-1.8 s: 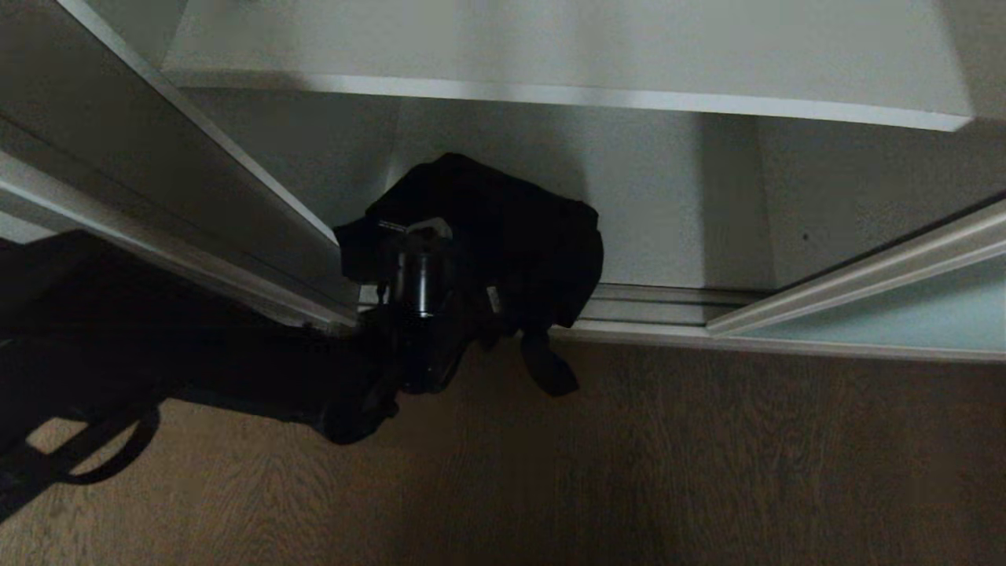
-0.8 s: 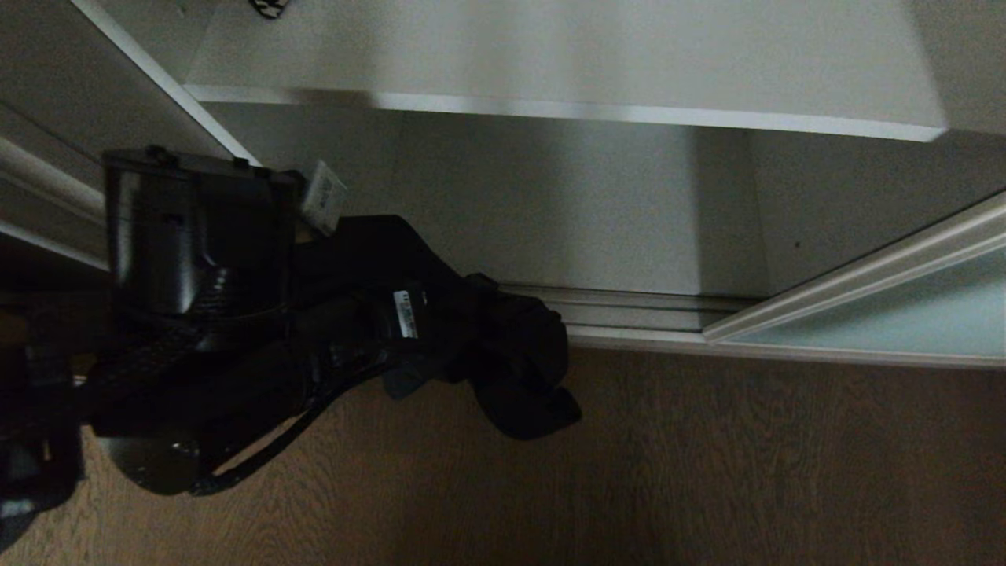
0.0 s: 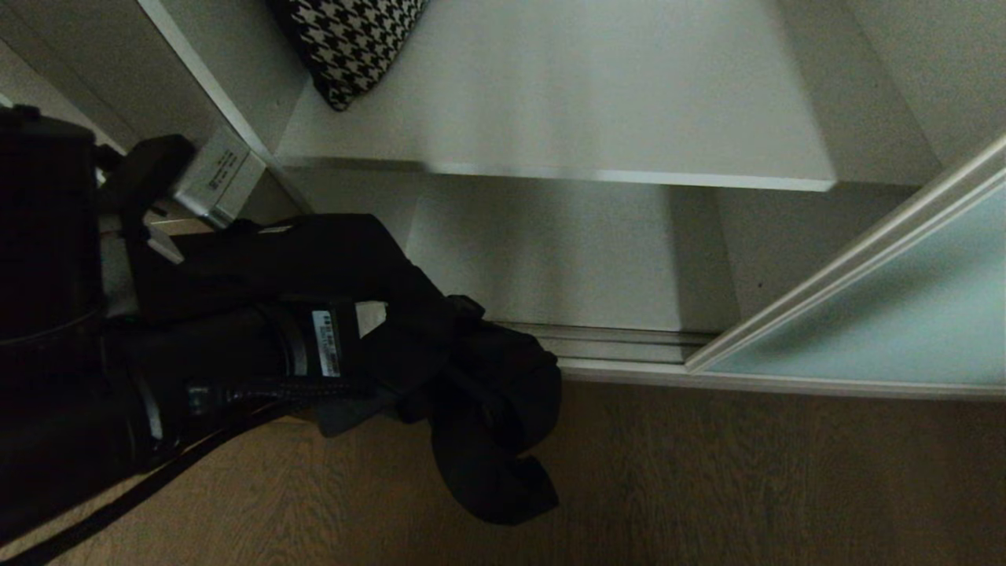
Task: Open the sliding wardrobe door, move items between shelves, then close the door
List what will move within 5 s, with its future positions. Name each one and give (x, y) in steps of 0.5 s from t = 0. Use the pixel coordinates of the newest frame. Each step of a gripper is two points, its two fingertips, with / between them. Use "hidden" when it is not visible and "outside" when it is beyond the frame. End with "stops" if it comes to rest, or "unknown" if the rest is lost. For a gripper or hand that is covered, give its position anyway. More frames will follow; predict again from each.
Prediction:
black messenger bag: (421, 354) (425, 337) (428, 320) (434, 292) (464, 203) (522, 142) (567, 144) (612, 147) (647, 149) (667, 149) (661, 153)
black robot gripper: (434, 327)/(434, 340) (409, 289)/(409, 304) (383, 252)/(383, 268) (371, 198)/(371, 215) (421, 100)/(421, 118) (532, 8)/(531, 24) (605, 15)/(604, 30) (679, 22)/(676, 36) (735, 28)/(731, 42) (746, 31)/(743, 45) (754, 36)/(750, 50)

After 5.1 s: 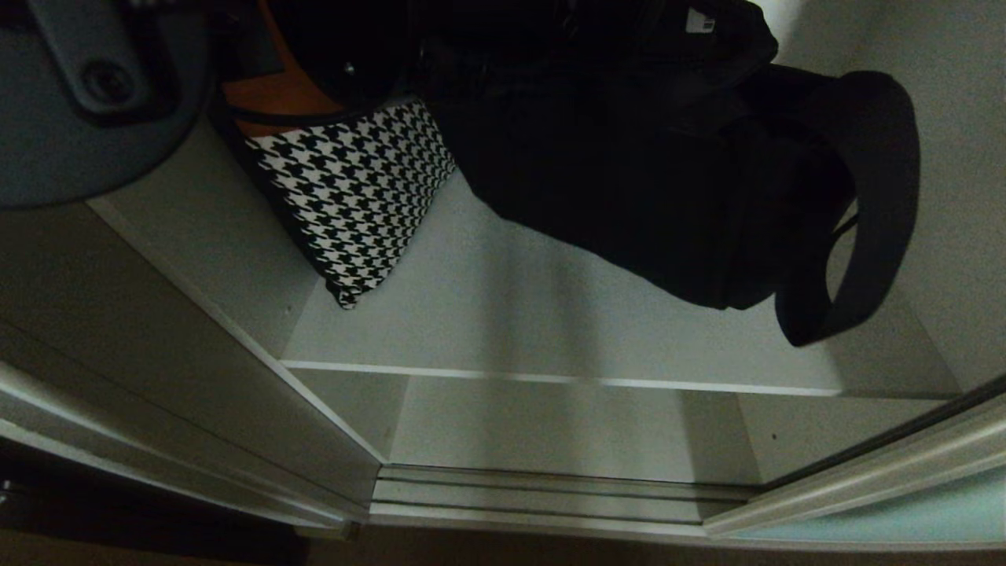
black messenger bag: (660, 154) (601, 123) (567, 104) (569, 121) (569, 124) (562, 207) (555, 312) (553, 345) (553, 341) stops
black robot gripper: (754, 36)/(751, 50) (666, 11)/(665, 24) (607, 9)/(607, 21) (613, 28)/(613, 41) outside (593, 3)/(588, 30) (606, 111)/(602, 143) (604, 249)/(599, 282) (593, 292)/(587, 324) (594, 267)/(590, 285) (589, 266)/(586, 277)

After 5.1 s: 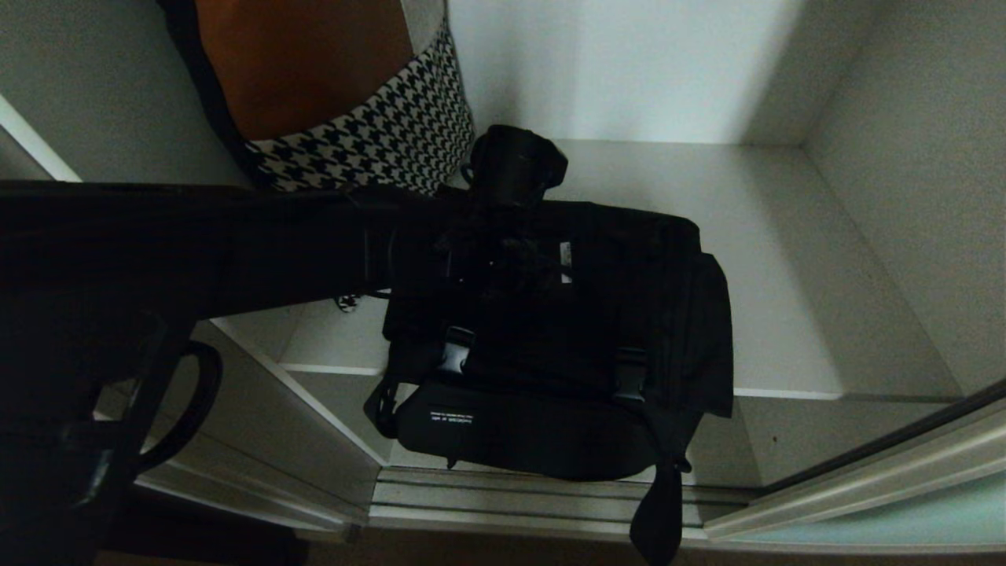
black robot gripper: (588, 267)/(585, 278) (576, 227)/(575, 238) (564, 195)/(564, 206) (551, 174)/(551, 193) (534, 110)/(538, 143) (511, 229)/(505, 269) (510, 480)/(497, 500) (537, 537)/(525, 555) (573, 520)/(563, 541) (583, 447)/(573, 473) (568, 381)/(554, 407)

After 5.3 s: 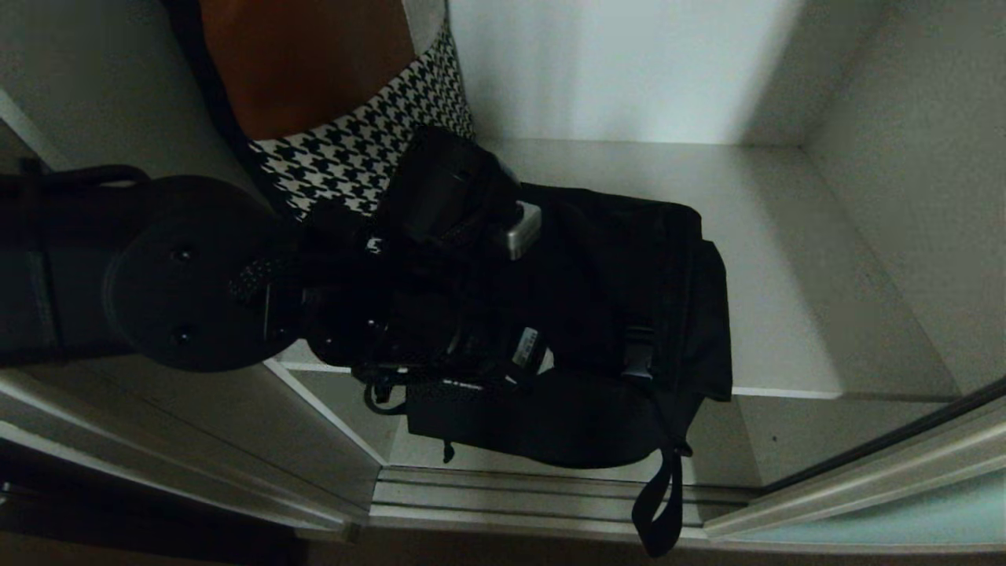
black robot gripper: (555, 358)/(539, 384) (538, 377)/(517, 401) (522, 396)/(495, 419) (508, 412)/(482, 432) (501, 422)/(485, 434) (501, 417)/(492, 426) (517, 380)/(509, 389) (540, 334)/(531, 343) (550, 316)/(539, 329) (562, 262)/(546, 281) (560, 305)/(542, 327)

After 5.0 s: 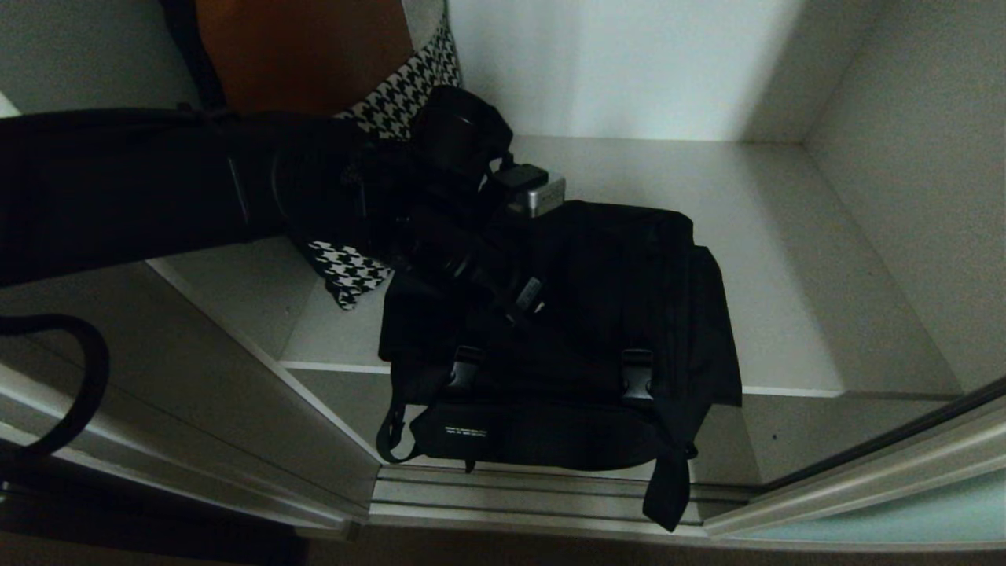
black robot gripper: (560, 305)/(542, 327) (579, 287)/(573, 299) (567, 245)/(564, 259) (553, 200)/(551, 219) (541, 155)/(542, 178) (534, 157)/(533, 179) (510, 245)/(502, 256) (488, 324)/(481, 332) (482, 373)/(474, 379) (493, 373)/(485, 382) (490, 357)/(477, 387)

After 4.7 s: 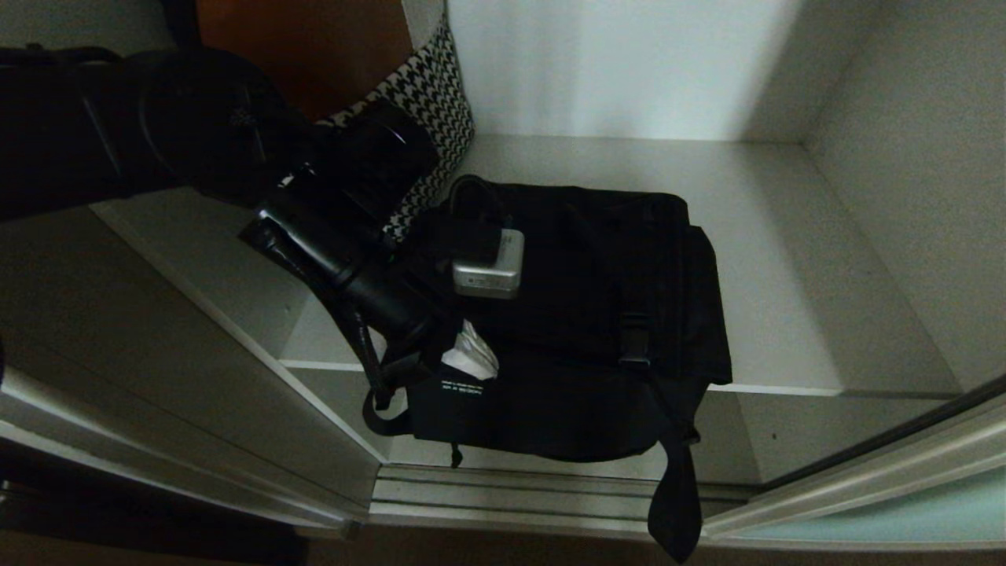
black robot gripper: (498, 368)/(490, 377) (486, 352)/(471, 392) (475, 336)/(451, 407) (473, 341)/(441, 429) (475, 358)/(438, 453) (475, 376)/(433, 475) (476, 393)/(432, 492) (484, 386)/(447, 481) (479, 393)/(461, 450) (479, 420)/(474, 431) (494, 398)/(487, 409)

